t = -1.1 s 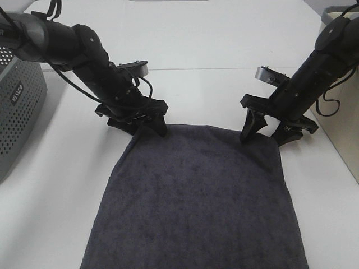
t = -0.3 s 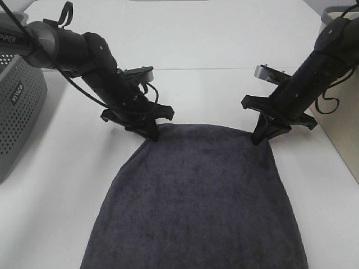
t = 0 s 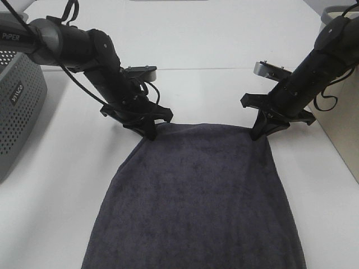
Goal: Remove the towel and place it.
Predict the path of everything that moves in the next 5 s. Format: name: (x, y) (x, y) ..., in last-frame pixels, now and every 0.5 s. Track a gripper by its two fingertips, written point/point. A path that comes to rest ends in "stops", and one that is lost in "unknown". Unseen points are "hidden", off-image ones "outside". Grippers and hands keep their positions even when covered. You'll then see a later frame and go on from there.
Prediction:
dark grey towel: (197, 203) (194, 182) (196, 164) (195, 161) (195, 158) (194, 163) (194, 169) (194, 174) stops
left gripper: (150, 140)/(154, 139) (140, 87)/(144, 87) (137, 54)/(142, 53) (142, 49)/(146, 48) (146, 44)/(151, 42) (149, 56)/(154, 54) (152, 71)/(156, 69) (153, 83)/(158, 80) (151, 82)/(156, 79) (100, 68)/(129, 71) (63, 22)/(100, 27)
right gripper: (252, 140)/(256, 139) (248, 84)/(252, 84) (244, 45)/(248, 46) (240, 40)/(244, 41) (236, 34)/(240, 35) (232, 45)/(236, 47) (229, 58)/(232, 61) (225, 68)/(229, 71) (224, 66)/(227, 69) (226, 51)/(230, 55) (226, 56)/(230, 60)

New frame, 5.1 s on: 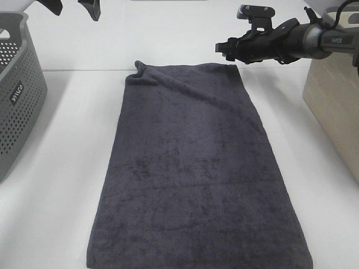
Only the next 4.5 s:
left gripper: (58, 15)/(96, 21) (55, 17)/(94, 24) (54, 18)/(92, 25) (52, 20)/(91, 28) (49, 19)/(87, 28) outside outside outside outside outside
right gripper: (225, 57)/(229, 61) (226, 68)/(230, 72) (229, 71)/(232, 75) (214, 51)/(223, 54) (231, 41)/(261, 43) outside outside outside outside outside

